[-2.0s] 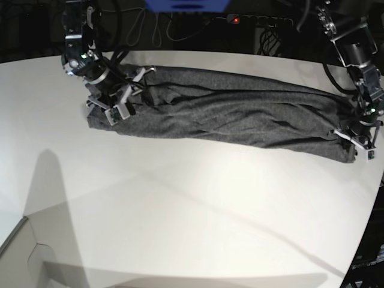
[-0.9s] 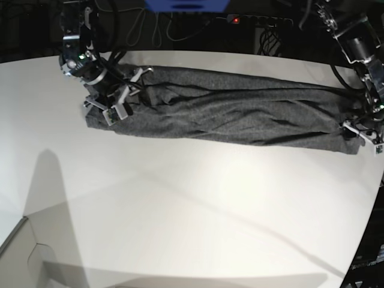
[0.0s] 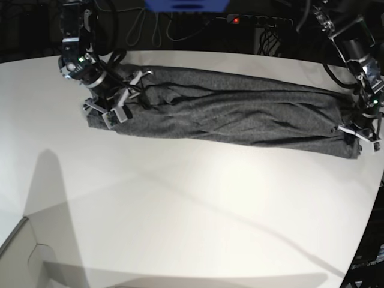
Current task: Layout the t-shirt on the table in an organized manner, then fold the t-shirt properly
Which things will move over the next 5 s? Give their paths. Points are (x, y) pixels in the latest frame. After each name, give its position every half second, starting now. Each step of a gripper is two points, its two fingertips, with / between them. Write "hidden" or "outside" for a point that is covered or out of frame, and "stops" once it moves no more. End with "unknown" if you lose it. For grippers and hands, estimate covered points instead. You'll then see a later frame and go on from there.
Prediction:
grey t-shirt: (223, 110) (221, 106) (218, 107) (202, 105) (196, 105) (194, 105) stops
robot's left gripper: (346, 135)/(344, 135) (350, 129)/(347, 130) (340, 140)/(337, 141) (286, 130)/(282, 129) (246, 137)/(242, 136) (228, 132)/(224, 130) (219, 128)/(215, 126) (229, 144)/(208, 133) (257, 137)/(257, 137) (209, 120)/(209, 120) (261, 133)/(261, 133)
robot's right gripper: (149, 106)/(133, 114) (149, 107)/(133, 114) (148, 112)/(132, 120) (141, 118)/(124, 126) (141, 115)/(125, 123) (141, 115)/(125, 123) (141, 115)/(124, 123) (141, 114)/(124, 122) (141, 112)/(125, 120) (142, 107)/(126, 115) (133, 102)/(115, 109)

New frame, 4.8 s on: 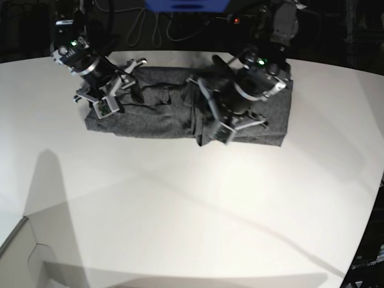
grey t-shirt: (193, 106) (193, 106) (193, 106) (193, 106) (193, 106) (193, 106) (194, 106) (204, 106) (224, 108) (237, 110) (246, 111)
robot's left gripper: (208, 123)/(208, 123) (303, 128)/(303, 128) (317, 120)/(316, 120) (316, 118)/(316, 118) (317, 116)/(317, 116) (317, 116)/(317, 116) (317, 116)/(317, 116) (338, 112)/(338, 112) (337, 99)/(337, 99) (354, 86)/(353, 86) (322, 97)/(321, 97)
robot's right gripper: (142, 100)/(126, 108) (113, 116)/(89, 119) (108, 97)/(87, 96) (125, 102)/(103, 102) (106, 94)/(85, 92) (115, 104)/(95, 102) (127, 106)/(108, 105) (125, 106)/(123, 106) (185, 121)/(182, 122) (235, 131)/(233, 133) (261, 126)/(259, 128)

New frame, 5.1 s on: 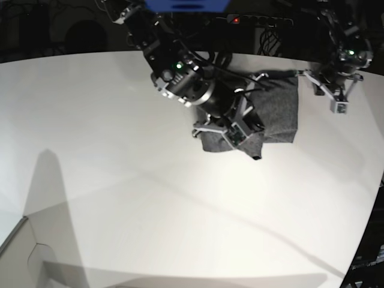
grey t-shirt: (247, 111) (251, 111) (254, 112) (254, 112) (254, 111) stops
robot's left gripper: (315, 93)/(314, 93) (297, 103)/(297, 103) (298, 103)/(298, 103) (337, 89)/(337, 89) (344, 87)/(344, 87) (346, 87)/(346, 87) (346, 87)/(345, 87) (345, 87)/(345, 87) (345, 87)/(345, 87) (362, 84)/(362, 84) (366, 92)/(366, 92)
robot's right gripper: (261, 126)/(259, 128) (288, 129)/(286, 131) (289, 127)/(287, 129) (293, 124)/(291, 126) (320, 118)/(308, 134) (275, 123)/(253, 137) (263, 124)/(241, 136) (269, 113)/(248, 126) (273, 120)/(272, 121) (308, 83)/(299, 95) (298, 106)/(283, 120)

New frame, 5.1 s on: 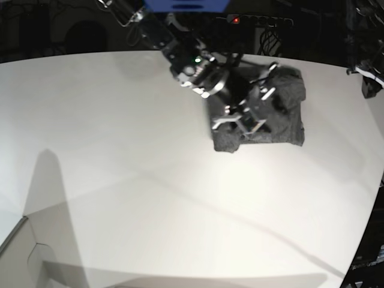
grey t-shirt: (255, 108) (255, 108) (255, 108) (258, 108) (258, 108) (257, 108) (256, 109) (256, 109) (250, 110) (236, 110) (212, 111)
robot's left gripper: (365, 95)/(365, 95) (315, 131)/(301, 127) (293, 132)/(281, 132) (310, 129)/(299, 130) (308, 128)/(297, 129) (308, 128)/(297, 130) (305, 150)/(292, 149) (313, 114)/(287, 113) (289, 119)/(264, 118) (268, 118)/(248, 113) (244, 124)/(239, 123)
robot's right gripper: (287, 112)/(272, 127) (224, 114)/(208, 124) (222, 103)/(206, 113) (221, 111)/(206, 120) (243, 128)/(243, 128) (205, 135)/(204, 135) (176, 142)/(175, 142) (157, 126)/(156, 126) (137, 116)/(137, 117) (125, 118)/(125, 118) (75, 121)/(74, 121)

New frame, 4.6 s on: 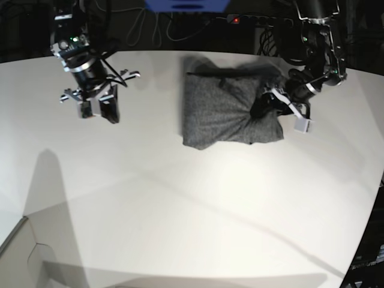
grey t-shirt: (231, 109) (205, 111) (179, 113) (157, 114) (152, 113) (154, 117) stops
robot's left gripper: (262, 114)/(253, 113) (225, 125)/(221, 123) (189, 142)/(188, 136) (162, 142)/(160, 135) (153, 137)/(153, 131) (151, 174)/(151, 155) (250, 205)/(238, 189) (331, 108)/(331, 108) (321, 30)/(321, 30) (280, 18)/(280, 18) (265, 4)/(265, 4)
robot's right gripper: (118, 119)/(117, 119) (59, 118)/(58, 118) (5, 95)/(4, 95) (5, 80)/(4, 80) (5, 79)/(4, 79) (5, 81)/(5, 81) (15, 80)/(14, 80) (23, 49)/(22, 49) (60, 5)/(59, 5) outside outside

